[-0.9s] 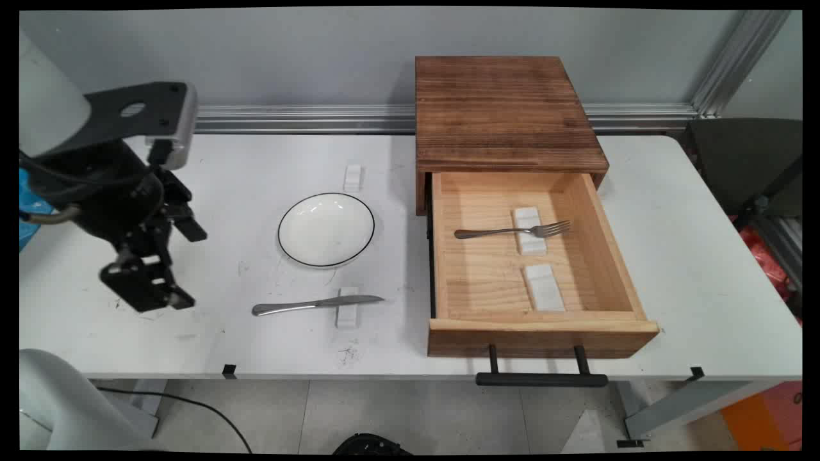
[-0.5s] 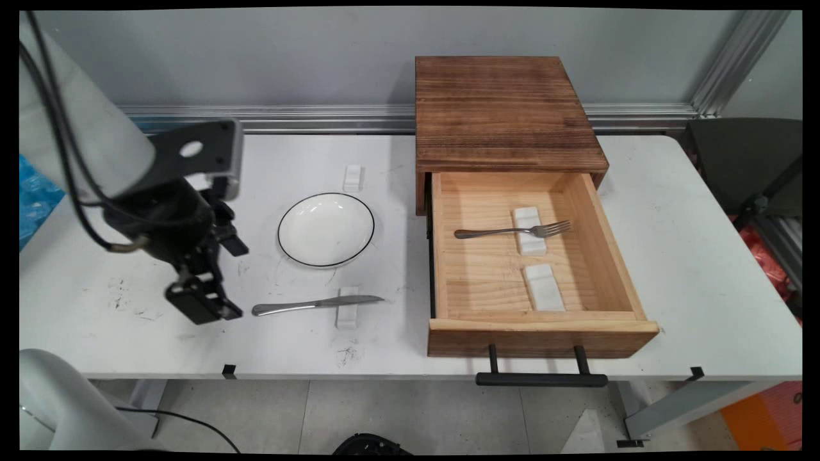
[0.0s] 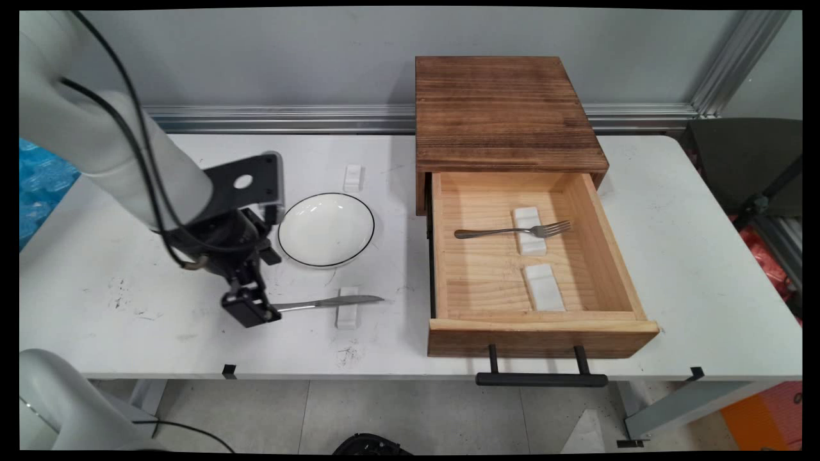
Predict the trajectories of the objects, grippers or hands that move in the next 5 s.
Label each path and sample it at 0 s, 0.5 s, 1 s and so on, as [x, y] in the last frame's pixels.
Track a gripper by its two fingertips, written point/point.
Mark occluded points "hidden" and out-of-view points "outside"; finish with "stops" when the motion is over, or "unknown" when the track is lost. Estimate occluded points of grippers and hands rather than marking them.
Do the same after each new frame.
silver table knife: [318, 303] [318, 303] [318, 303] [318, 303] [317, 302] [316, 300] [315, 297] [305, 284] [307, 264] [362, 245] [423, 233]
black robot gripper: [275, 316]/[275, 260] [300, 319]/[297, 268] [307, 324]/[305, 276] [309, 324]/[307, 284] [307, 317]/[306, 289] [305, 310]/[304, 292] [302, 302]/[301, 295] [292, 291]/[291, 282] [295, 270]/[293, 261] [349, 253]/[346, 243] [407, 242]/[405, 232]

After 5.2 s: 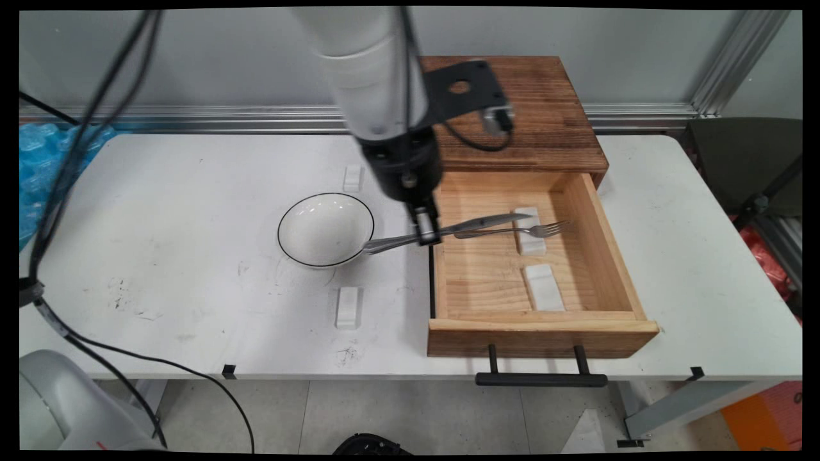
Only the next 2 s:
silver table knife: [448, 230] [504, 239] [530, 259] [535, 276] [532, 283]
black robot gripper: [432, 239]/[429, 229] [496, 247]/[493, 235] [526, 266]/[524, 255] [531, 282]/[530, 272] [528, 288]/[527, 279]

